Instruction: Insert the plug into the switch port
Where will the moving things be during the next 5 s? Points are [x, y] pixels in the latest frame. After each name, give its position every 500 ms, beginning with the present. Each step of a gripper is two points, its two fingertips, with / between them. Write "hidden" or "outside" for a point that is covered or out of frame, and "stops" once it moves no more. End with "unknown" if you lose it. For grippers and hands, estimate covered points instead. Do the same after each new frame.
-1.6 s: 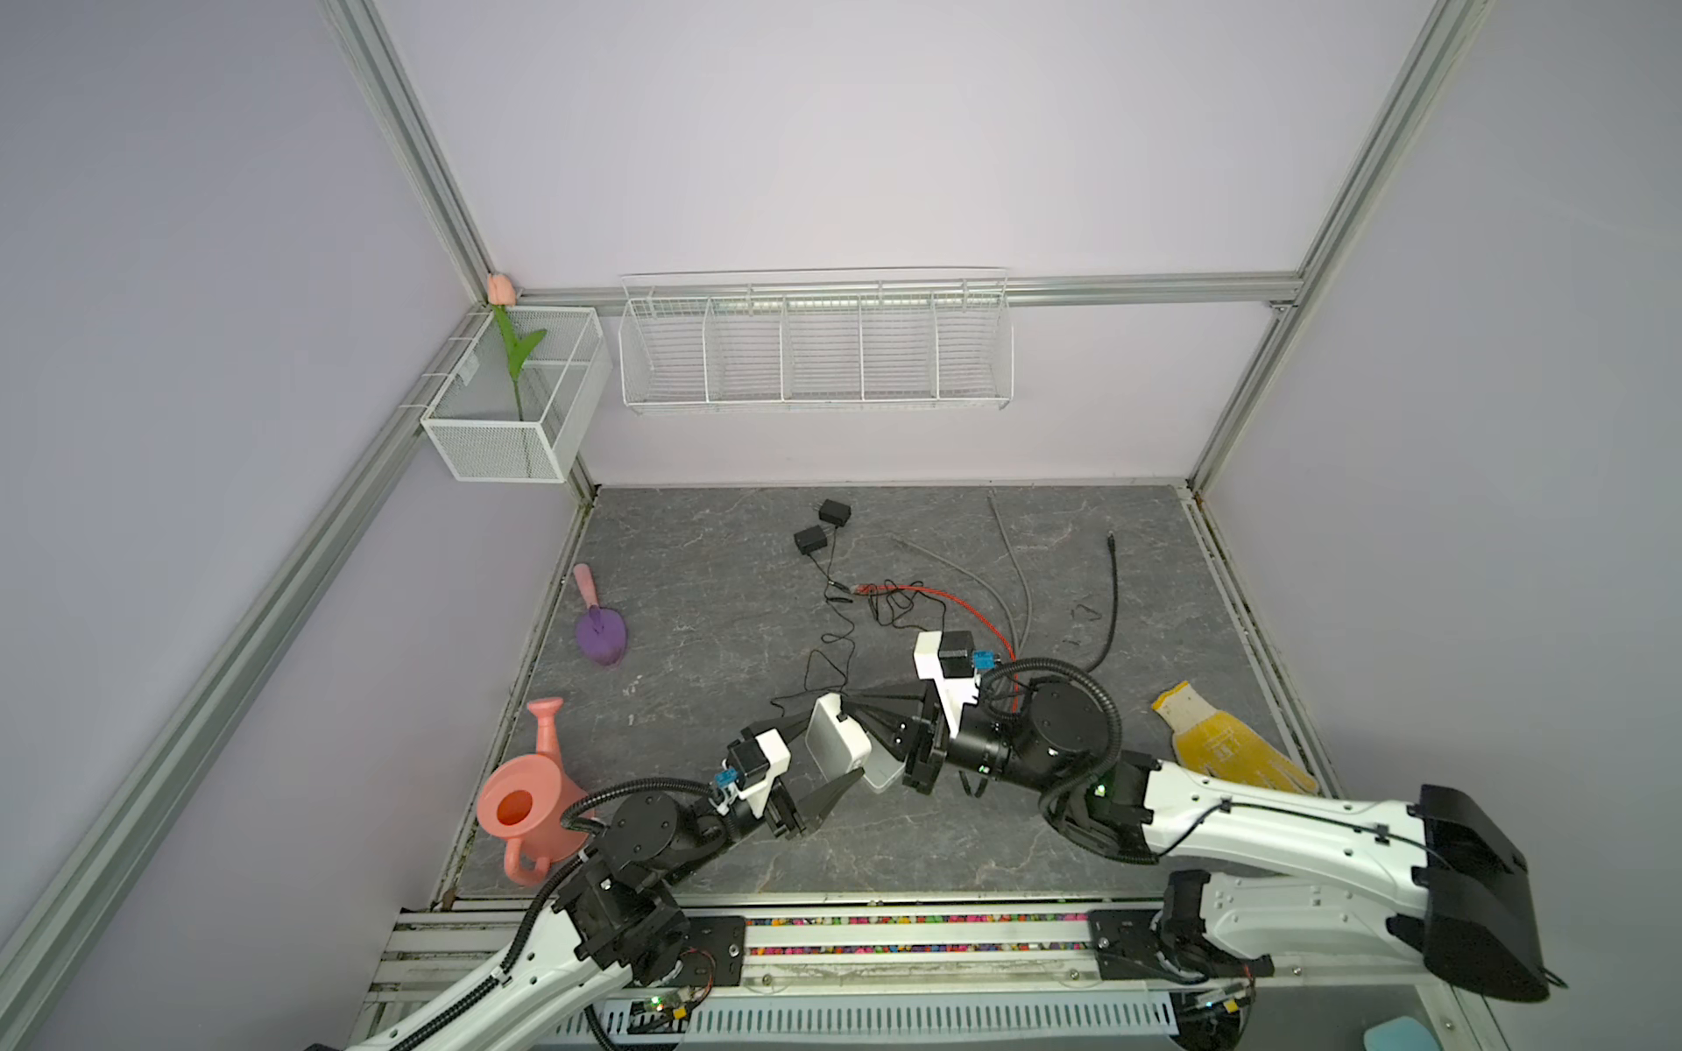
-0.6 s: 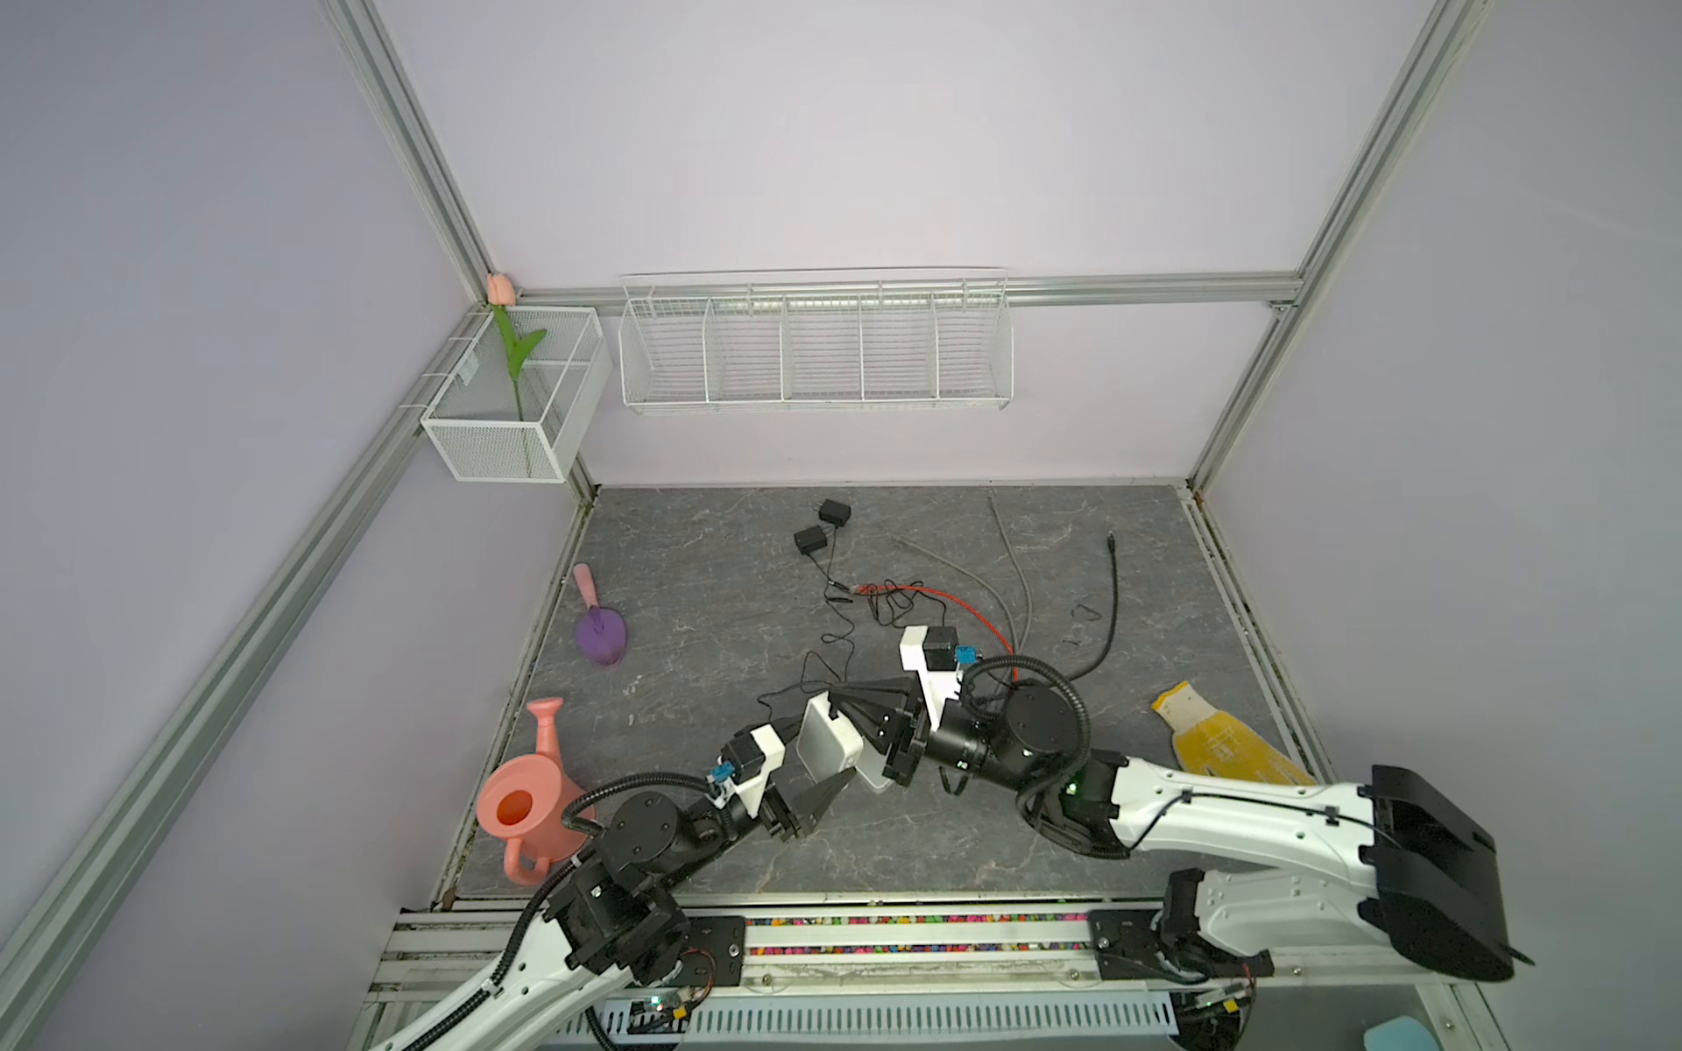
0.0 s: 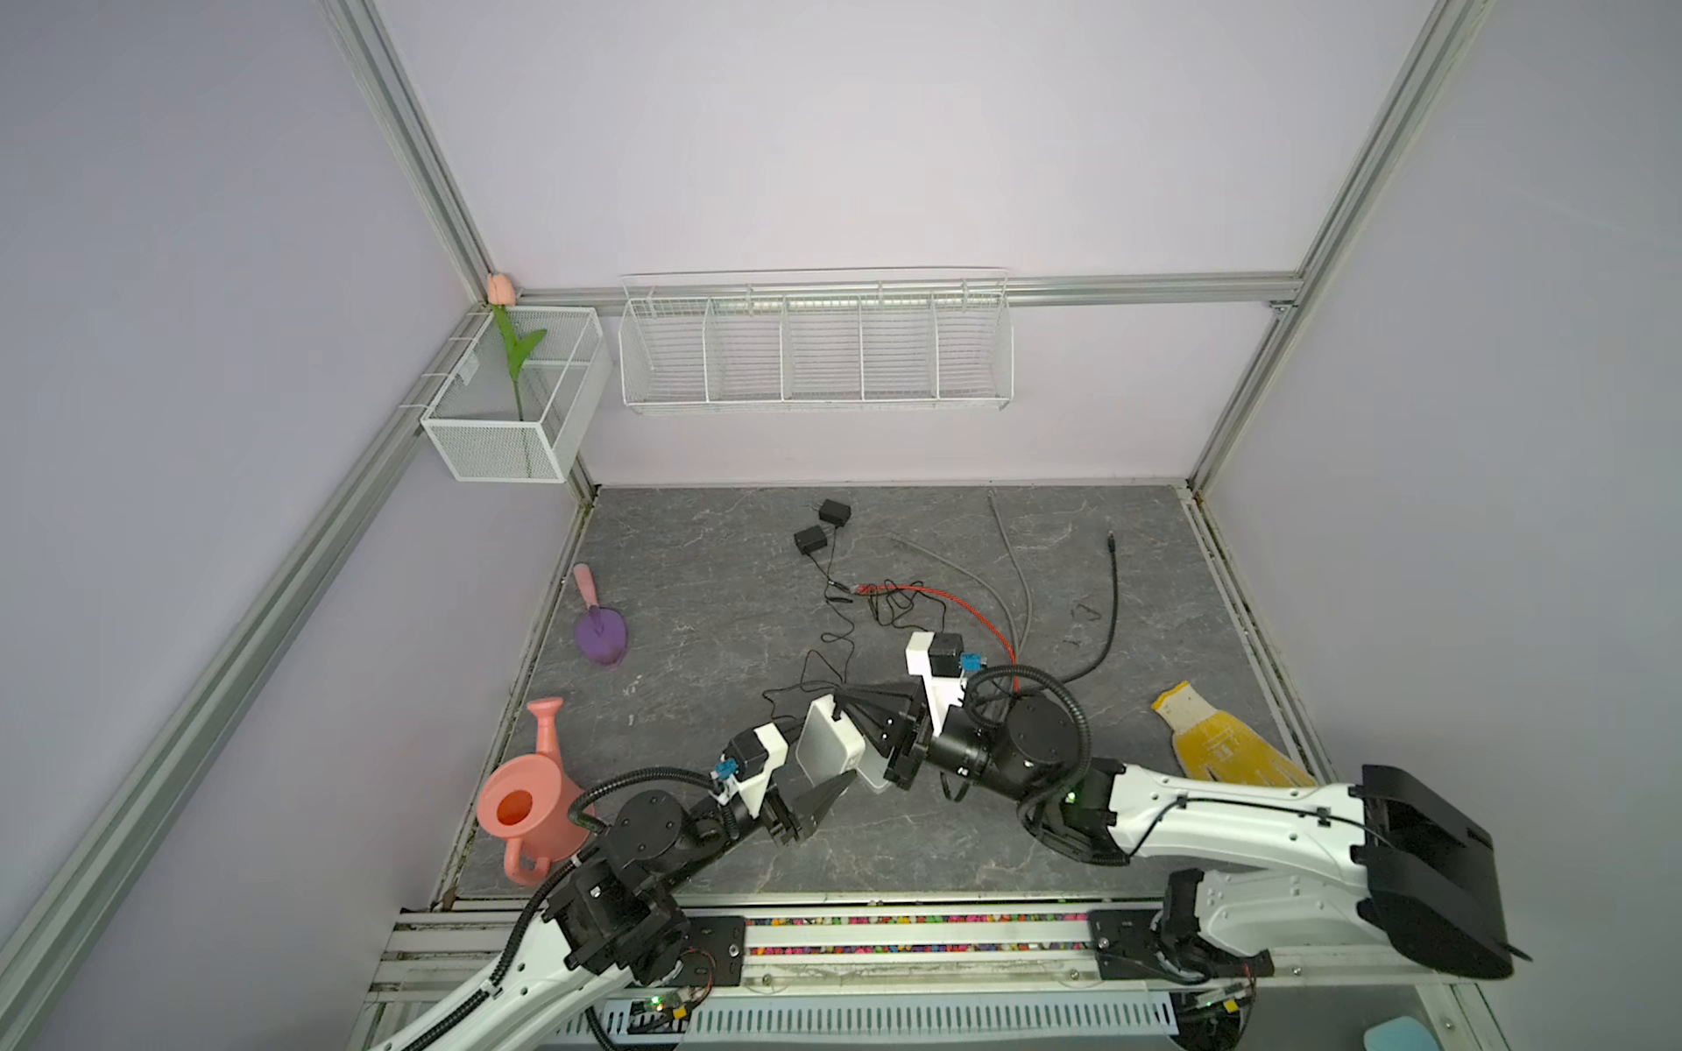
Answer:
white network switch: [825, 741] [825, 741] [824, 739] [821, 734] [812, 728] [801, 721] [791, 715] [781, 733] [791, 748] [813, 763] [831, 763]
robot's left gripper: [816, 718]/[850, 765] [814, 716]/[848, 763] [812, 717]/[847, 763] [810, 712]/[846, 758] [807, 707]/[844, 753] [792, 701]/[832, 742] [773, 704]/[818, 725] [757, 742]/[803, 742] [763, 752]/[808, 750] [789, 765]/[833, 768] [823, 741]/[868, 750]
robot's right gripper: [833, 699]/[835, 696] [832, 702]/[834, 699] [834, 698]/[836, 696] [832, 693]/[834, 691] [827, 689]/[829, 687] [813, 695]/[832, 675] [882, 718]/[909, 682] [879, 799]/[904, 764] [864, 751]/[890, 723] [915, 648]/[941, 629] [959, 688]/[986, 658]

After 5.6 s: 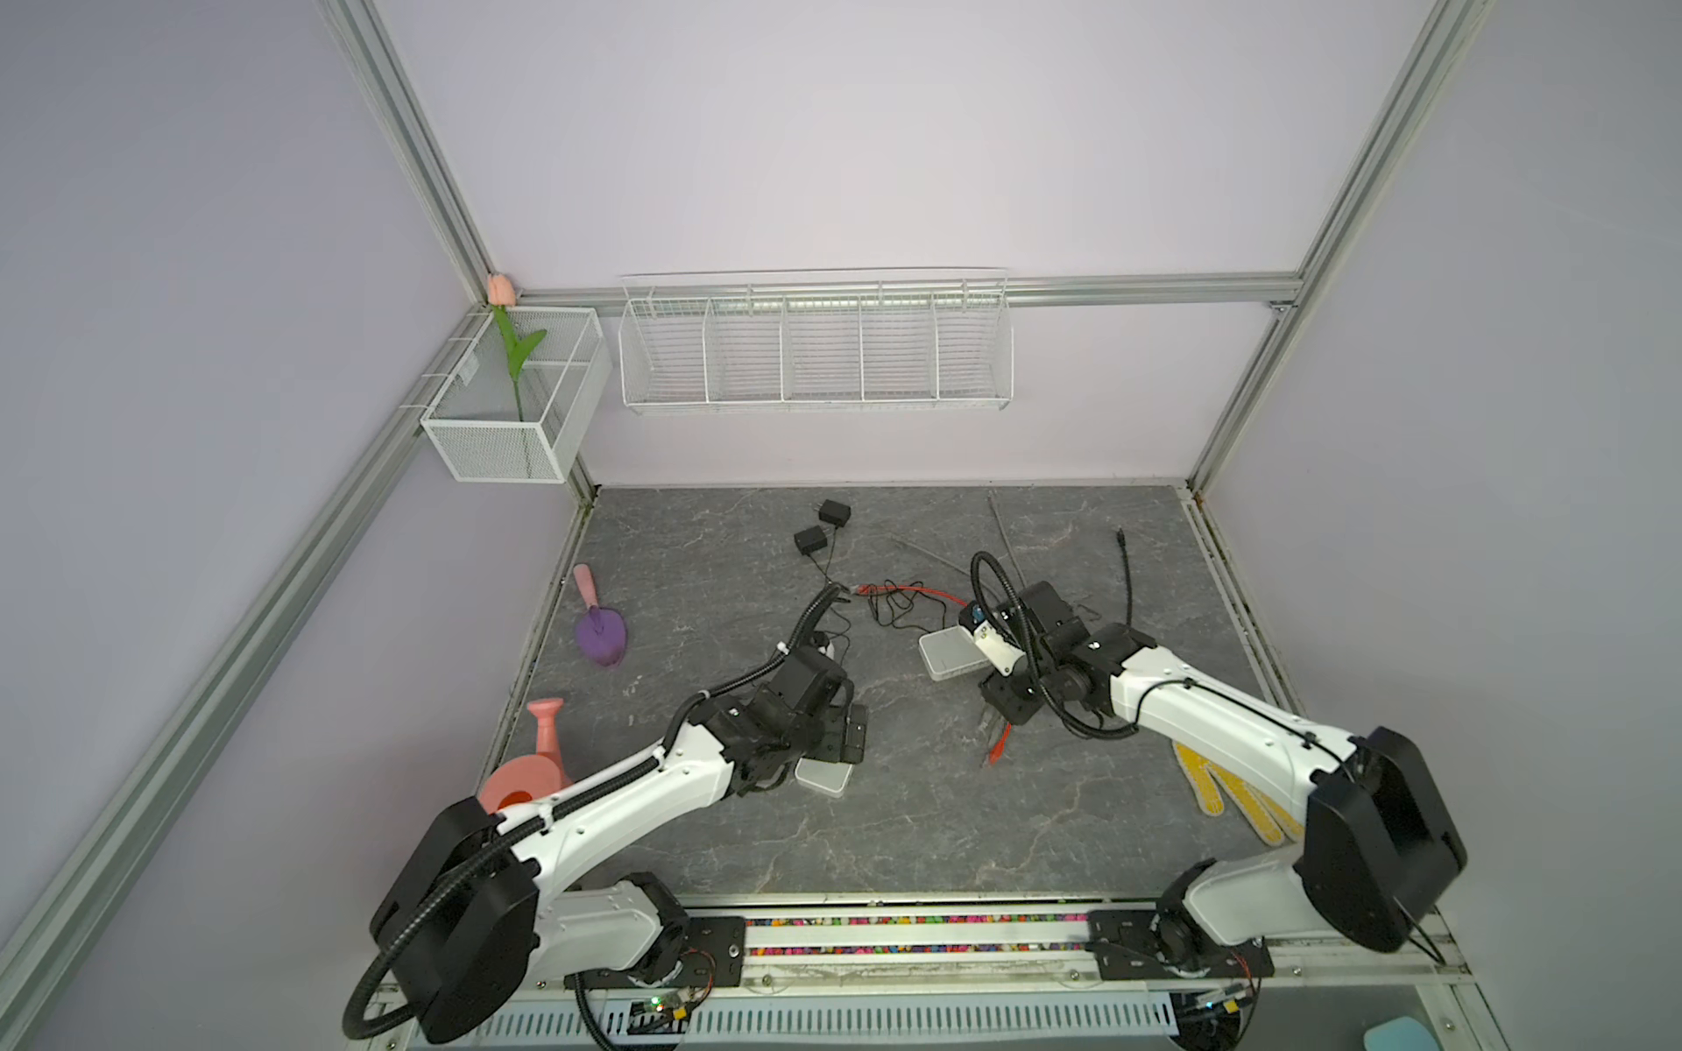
red ethernet cable: [983, 620] [974, 622] [965, 624] [957, 625] [987, 540] [999, 524] [1006, 526] [1013, 528] [1014, 523] [1014, 516] [1030, 598]
robot's left gripper: [794, 715]/[862, 725] [780, 708]/[846, 716] [775, 720]/[838, 727] [774, 721]/[836, 728] [770, 718]/[831, 723] [791, 712]/[842, 721] [876, 683]/[916, 704] [948, 674]/[981, 697] [1010, 688]/[1036, 707] [1026, 692]/[1028, 694] [970, 718]/[974, 721]
robot's right gripper: [986, 697]/[1011, 672] [1009, 686]/[1028, 671] [1005, 720]/[1028, 714] [1005, 705]/[1009, 704] [1043, 602]/[1046, 601] [1061, 610]/[1064, 610] [1050, 607]/[1052, 608] [1050, 630]/[1052, 631] [1046, 625]/[1048, 626] [1048, 626]/[1049, 627] [1105, 646]/[1134, 652]

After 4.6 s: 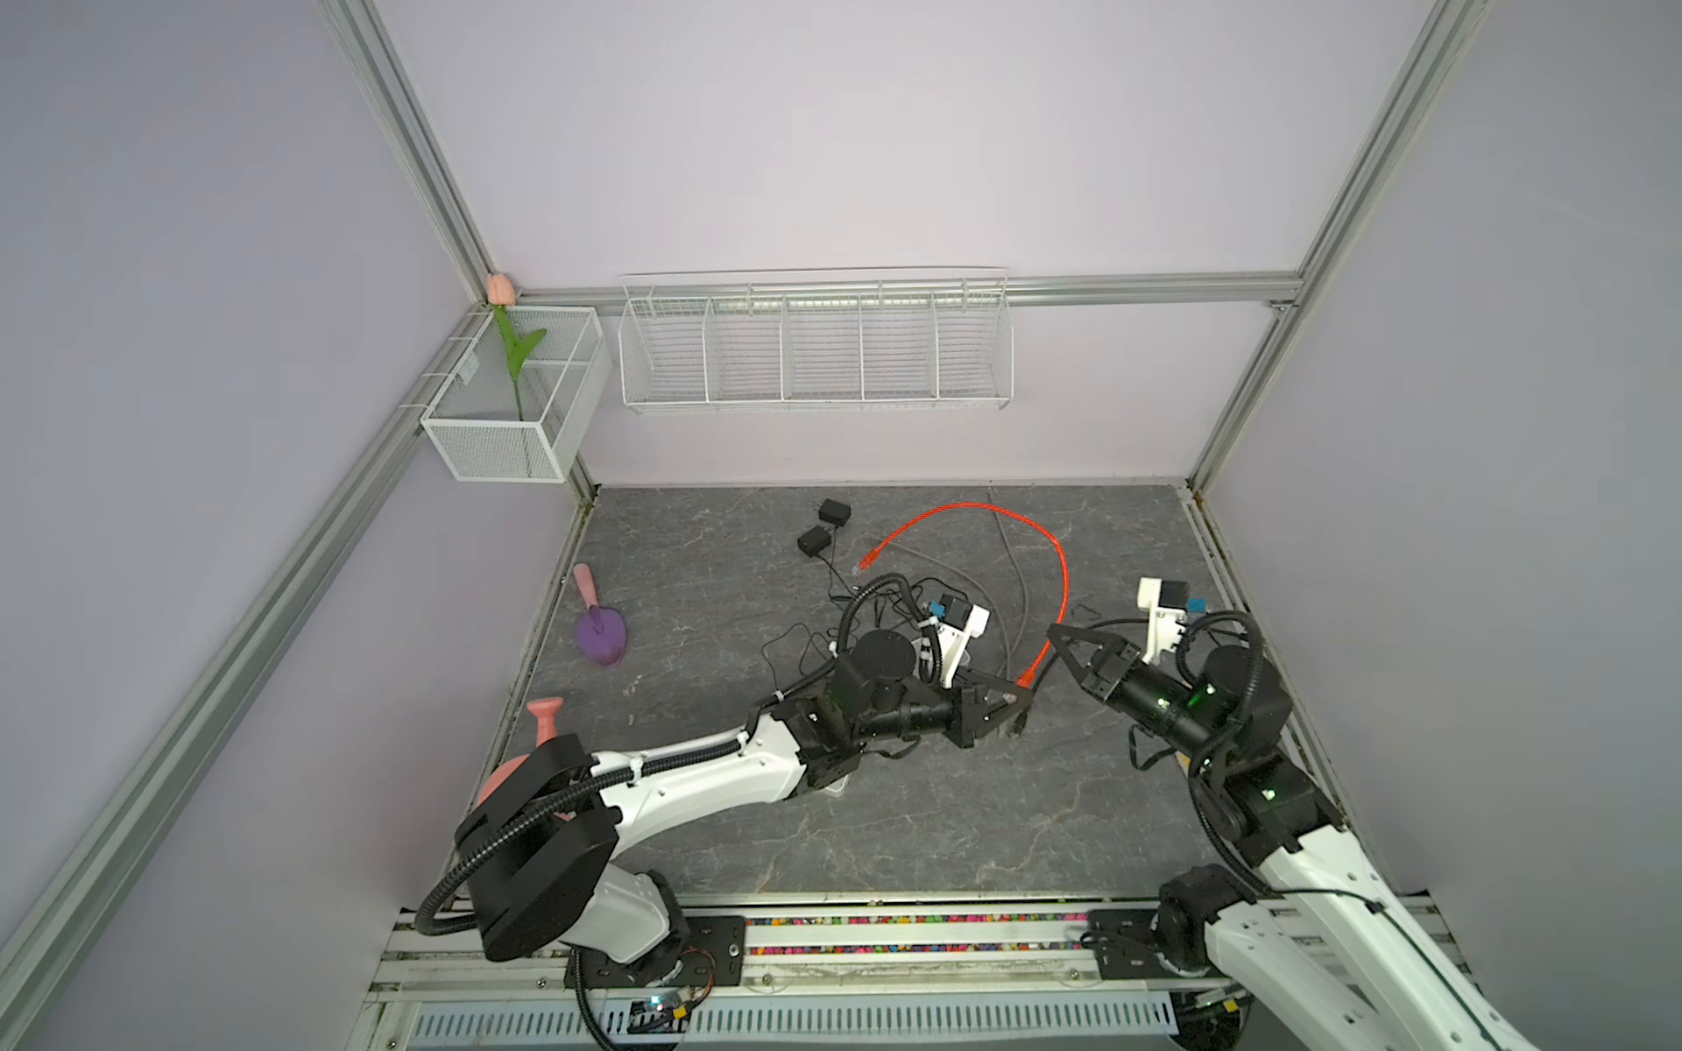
red ethernet cable: [1014, 515] [1033, 618] [1047, 688] [1064, 753] hidden hidden hidden hidden [1083, 822] [1051, 822] [1042, 821]
robot's left gripper: [1024, 693]/[1027, 695] [951, 743]/[955, 746] [931, 757]/[934, 760] [937, 768]/[940, 772] [937, 790]/[940, 793] [937, 787]/[940, 790] [939, 787]/[941, 790] [937, 787]/[941, 790] [790, 693]/[846, 695] [753, 728]/[798, 720] [780, 734]/[814, 728]
robot's right gripper: [1049, 629]/[1050, 630] [1117, 646]/[1149, 650] [1101, 666]/[1140, 657] [1003, 758]/[1026, 708] [972, 783]/[979, 734] [953, 789]/[956, 748] [949, 789]/[952, 757] [950, 779]/[950, 768] [941, 769]/[942, 760] [891, 794]/[892, 787] [885, 802]/[886, 795]

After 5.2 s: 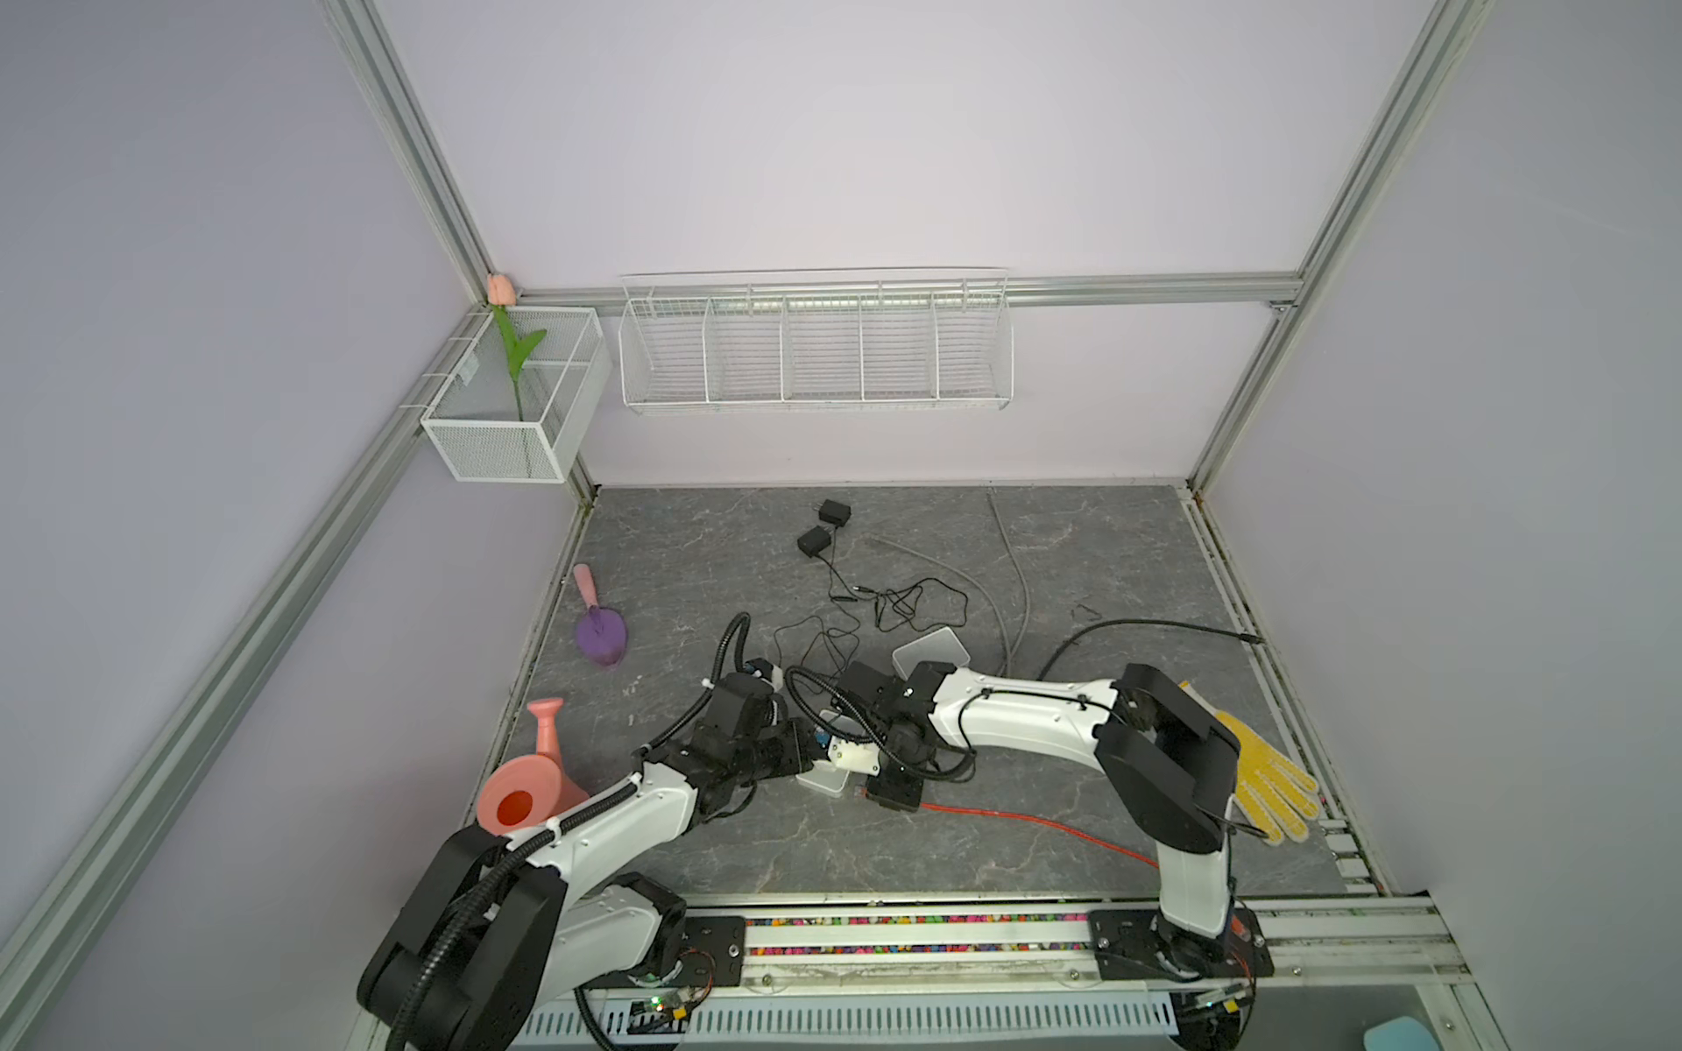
red ethernet cable: [1038, 820] [1038, 820] [1028, 817] [1024, 818] [1018, 823] [1013, 828] [1012, 828] [1012, 830] [1008, 828] [1000, 816] [988, 809]
robot's left gripper: [792, 744]/[820, 739] [807, 745]/[824, 741] [802, 758]/[818, 755] [800, 763]/[816, 759] [798, 769]/[813, 766] [802, 769]/[817, 766] [807, 767]/[821, 765] [809, 767]/[822, 765] [792, 775]/[809, 773] [755, 760]/[809, 747] [757, 723]/[810, 719]
robot's right gripper: [884, 801]/[886, 794] [886, 798]/[887, 791] [873, 801]/[875, 794] [873, 800]/[874, 794] [868, 806]/[871, 800] [869, 807]/[872, 801] [870, 808]/[873, 801] [869, 805]/[871, 799] [862, 800]/[865, 793] [861, 811]/[868, 796] [927, 693]/[945, 681]

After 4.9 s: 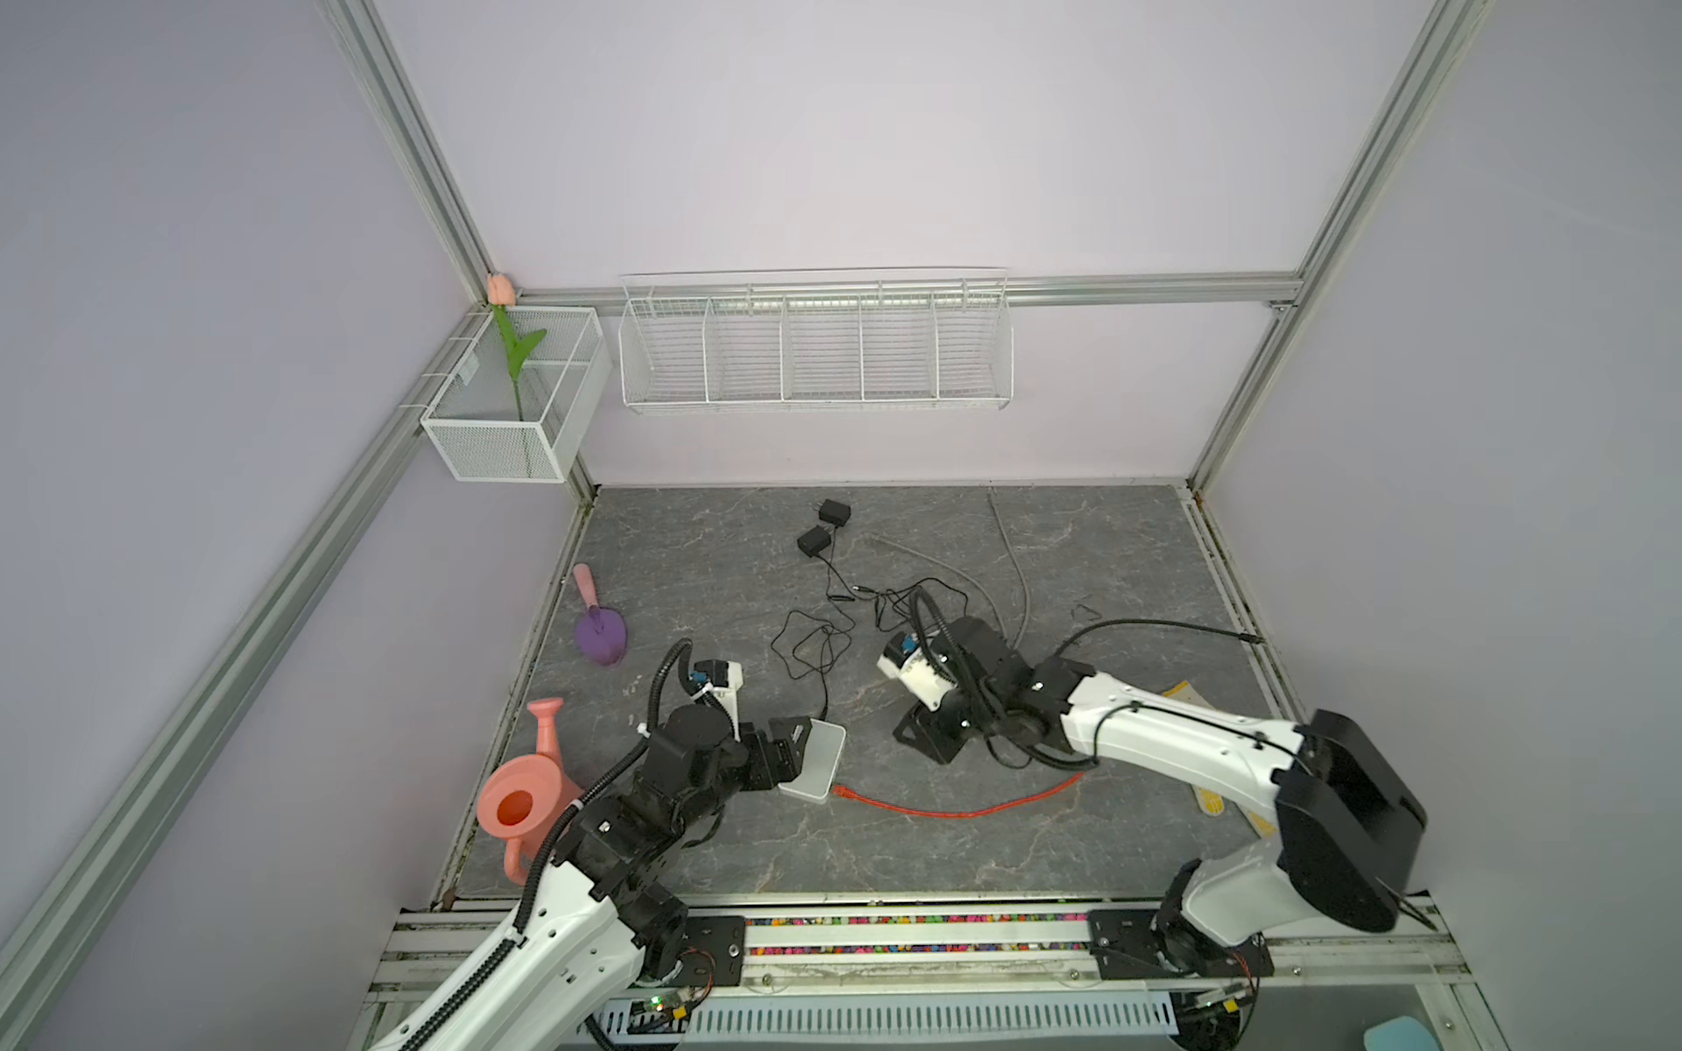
grey ethernet cable: [991, 607] [991, 607] [991, 607] [1008, 588] [1029, 564] [1070, 567] [1095, 574] [1083, 573] [1085, 575] [1072, 607] [1083, 638]
robot's left gripper: [753, 728]/[807, 722] [793, 734]/[841, 737] [797, 728]/[842, 731] [799, 729]/[843, 732] [844, 722]/[885, 736] [953, 711]/[987, 740] [997, 715]/[1026, 743] [1027, 716]/[1047, 732] [1041, 720]/[1042, 722] [1026, 719]/[1028, 721] [1006, 700]/[1007, 702]
robot's right gripper: [898, 733]/[912, 719] [1019, 673]/[1045, 672] [1003, 682]/[1026, 682] [1004, 678]/[1009, 678] [1022, 627]/[1026, 627] [1075, 644]/[1078, 645] [1084, 662]/[1085, 663] [1067, 655]/[1068, 657] [1070, 652]/[1071, 654] [1078, 659]/[1095, 671] [1082, 651]/[1119, 626]

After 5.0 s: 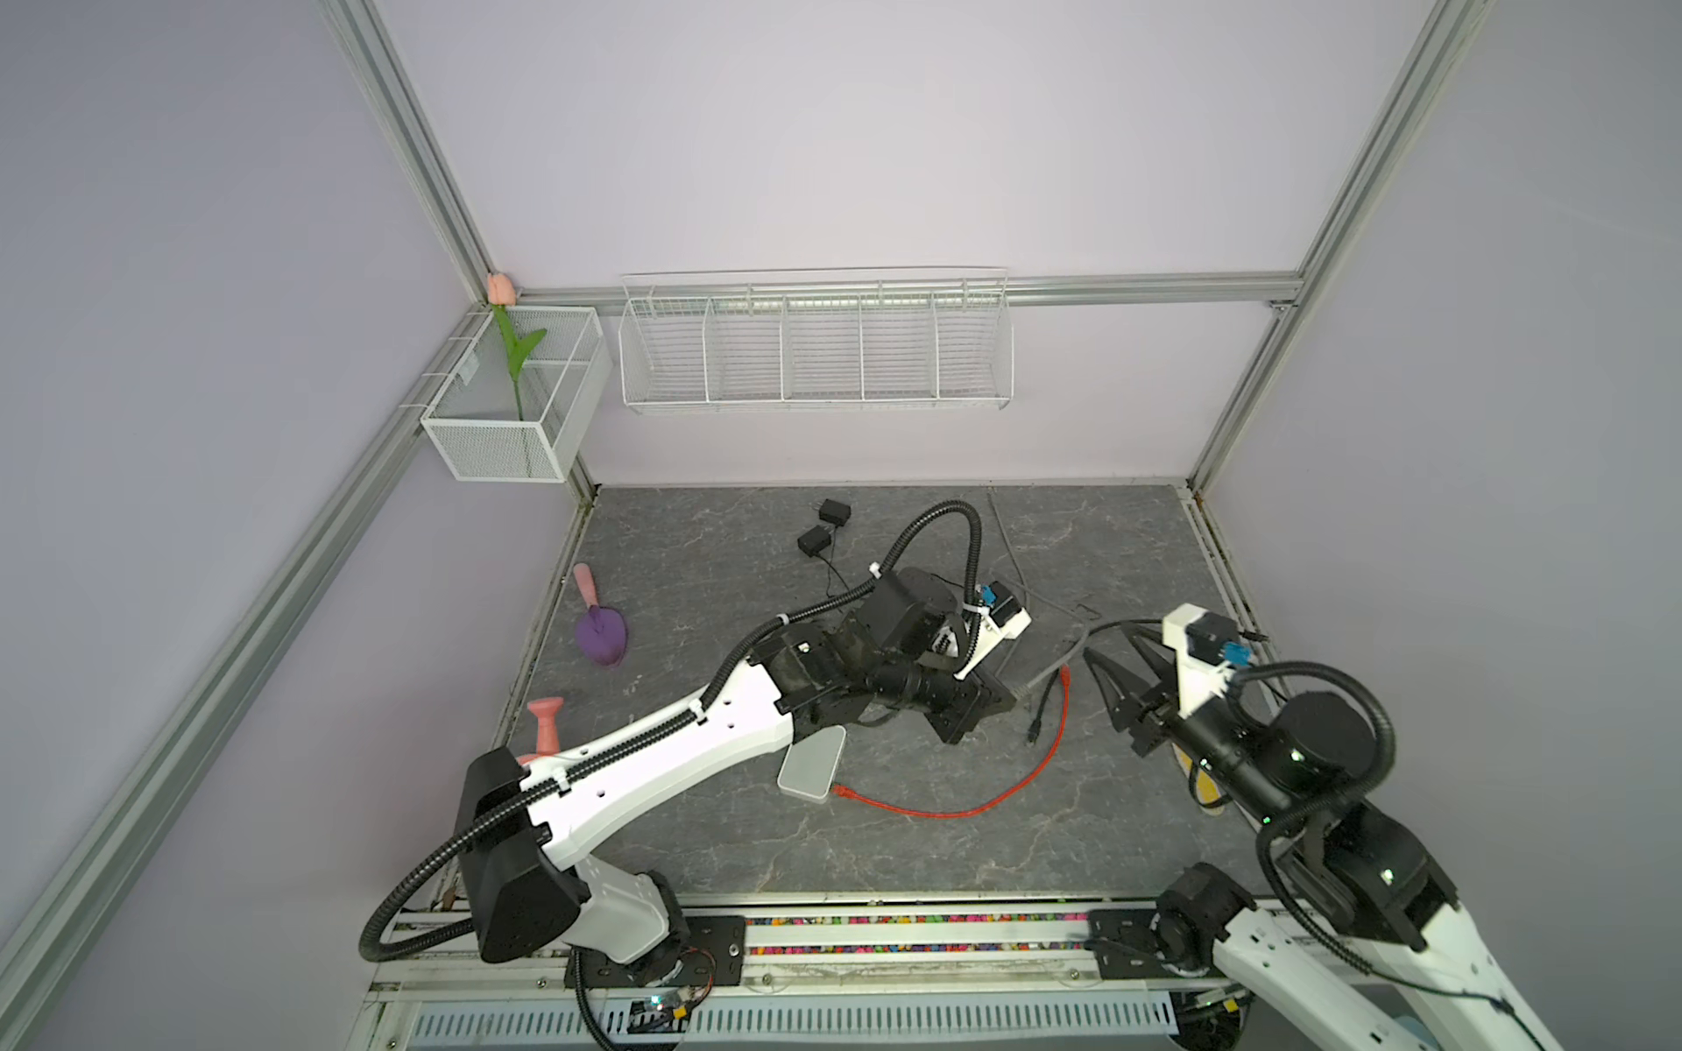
grey ethernet cable: [1083, 638] [1030, 675] [1025, 694] hidden hidden hidden hidden [1104, 590] [1071, 705] [1022, 770] [991, 793]
robot's left gripper: [1006, 700]/[1008, 702] [940, 711]/[941, 714] [934, 724]/[936, 726] [935, 724]/[936, 726] [932, 723]/[934, 725] [929, 722]/[931, 724] [810, 638]/[864, 666] [754, 669]/[810, 672] [758, 707]/[803, 702] [772, 728]/[809, 721] [777, 738]/[807, 731]
robot's right gripper: [1083, 651]/[1120, 626] [977, 742]/[983, 694] [967, 731]/[968, 693] [952, 722]/[952, 705] [953, 718]/[953, 700] [954, 709]/[954, 703] [995, 619]/[997, 614] [1014, 548]/[1016, 543] [942, 723]/[942, 718] [893, 773]/[894, 769] [877, 778]/[878, 774]

